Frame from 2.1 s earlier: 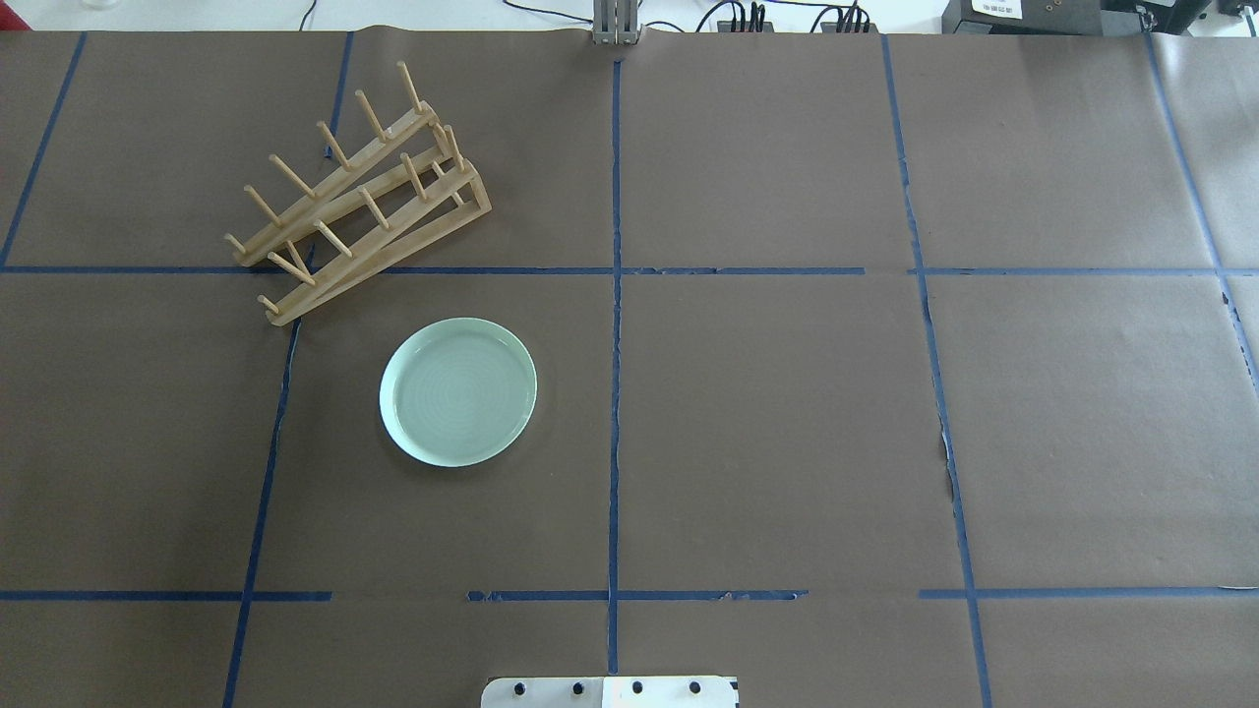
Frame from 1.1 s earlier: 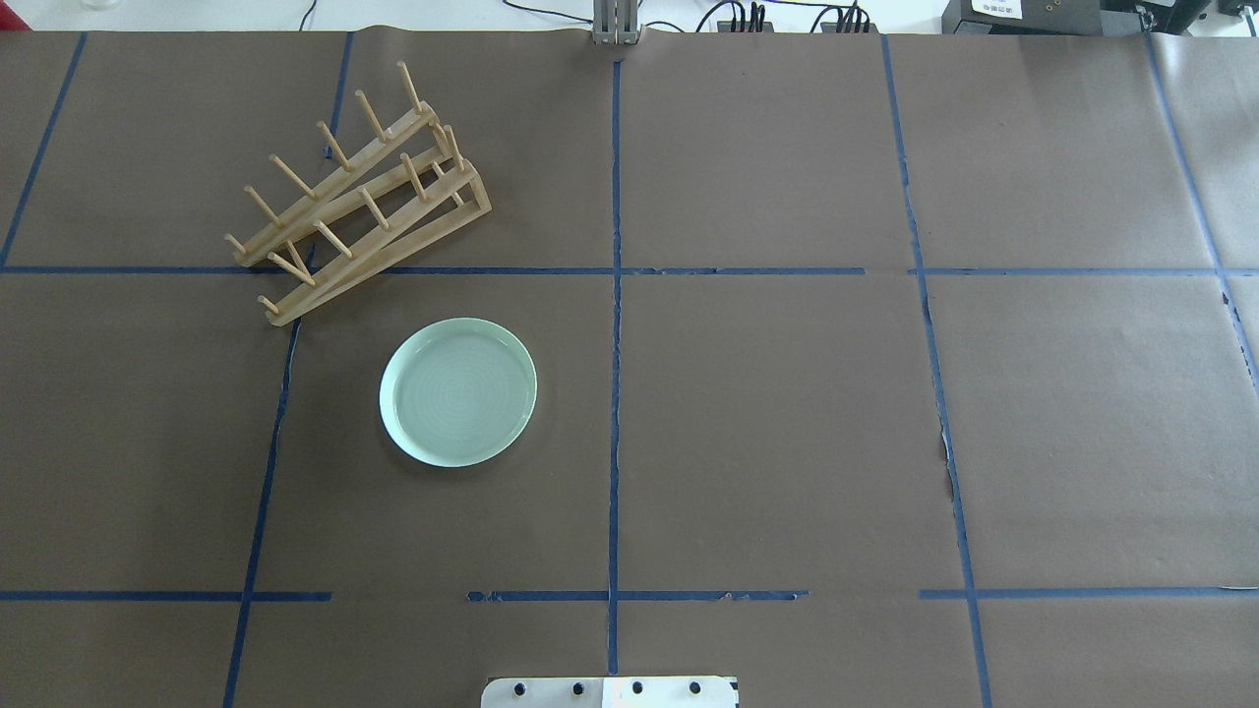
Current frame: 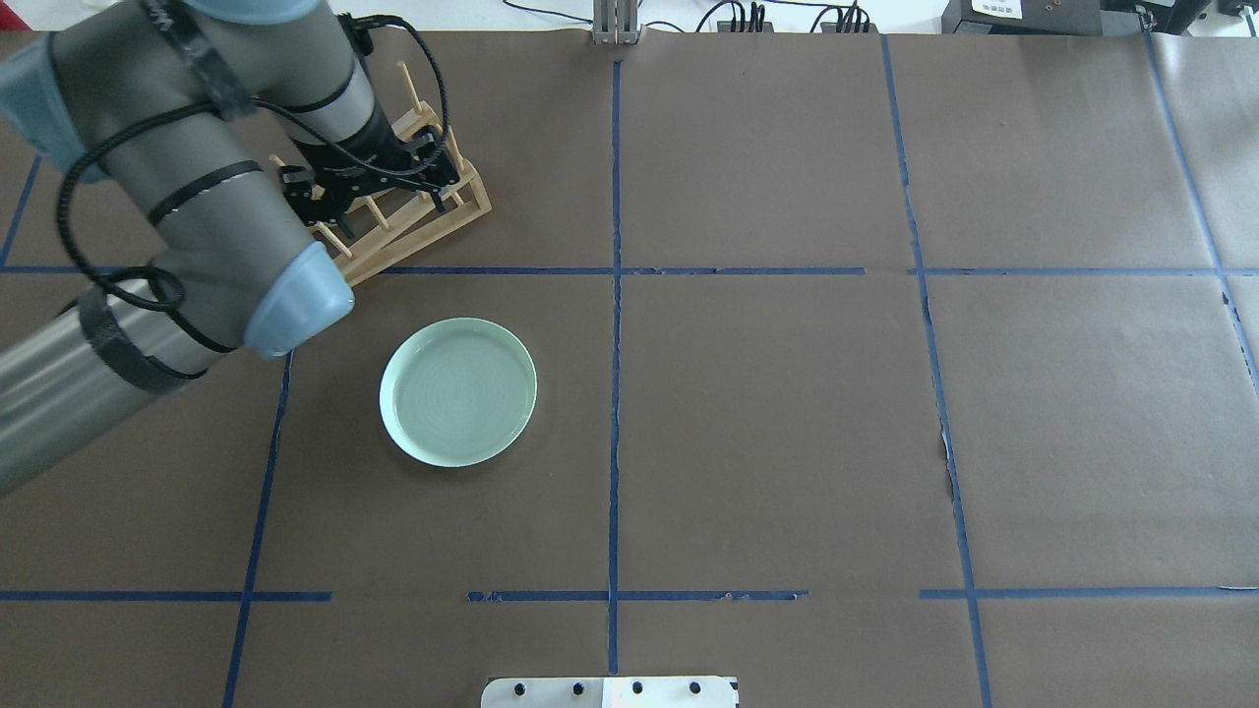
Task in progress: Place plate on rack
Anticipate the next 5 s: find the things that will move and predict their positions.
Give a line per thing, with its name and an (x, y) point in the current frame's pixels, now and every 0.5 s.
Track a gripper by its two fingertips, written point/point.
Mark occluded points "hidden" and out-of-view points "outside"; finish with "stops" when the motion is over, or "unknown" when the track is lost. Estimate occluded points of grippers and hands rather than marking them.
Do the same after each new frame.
pale green plate: (458, 391) (458, 391) (458, 391) (455, 390) (452, 389) (447, 388) (464, 364) (476, 255) (433, 85) (402, 15) (396, 18)
robot's left gripper: (353, 231)/(435, 208) (465, 305)/(533, 286) (502, 356)/(537, 347) (511, 365)/(533, 359) (513, 366)/(526, 363) (518, 365)/(520, 365) (534, 336)/(536, 335) (538, 199)/(540, 198) outside outside outside

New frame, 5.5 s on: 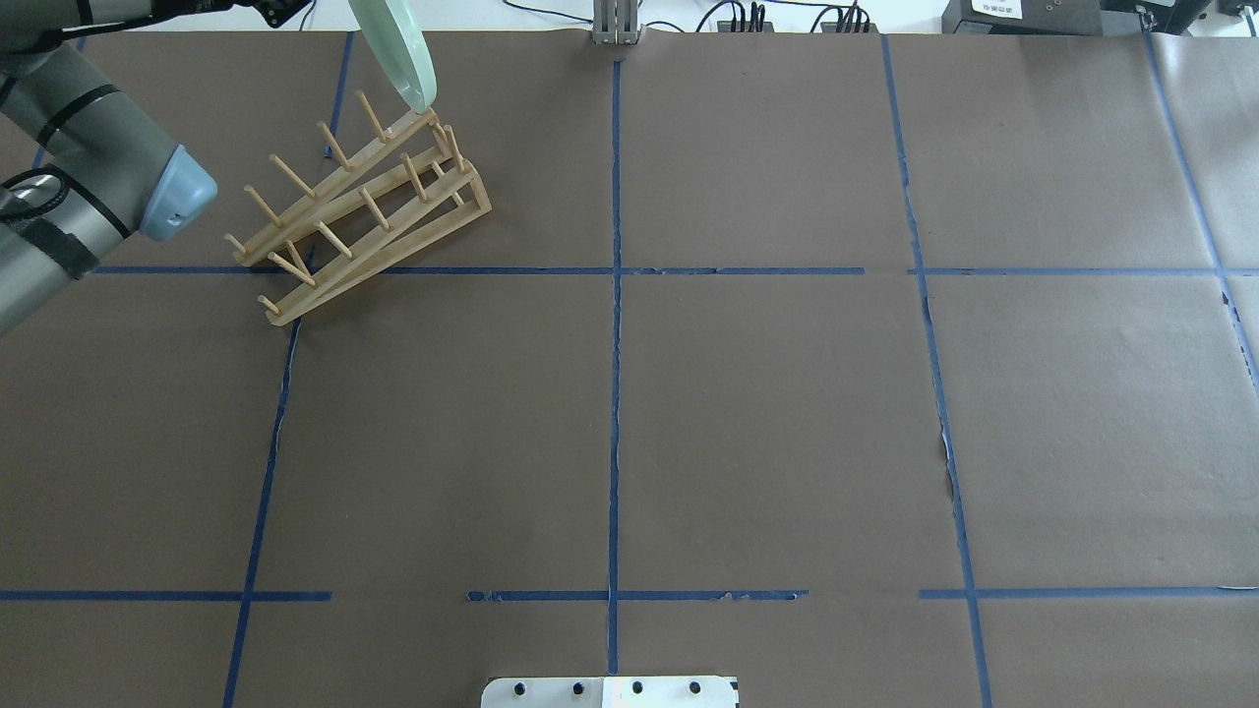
pale green plate: (390, 22) (390, 56) (396, 91) (411, 108) stops
robot's left gripper: outside outside (382, 33)/(383, 30) (381, 52)/(388, 24) (300, 95)/(342, 36) (89, 116)/(163, 96) outside outside outside outside outside

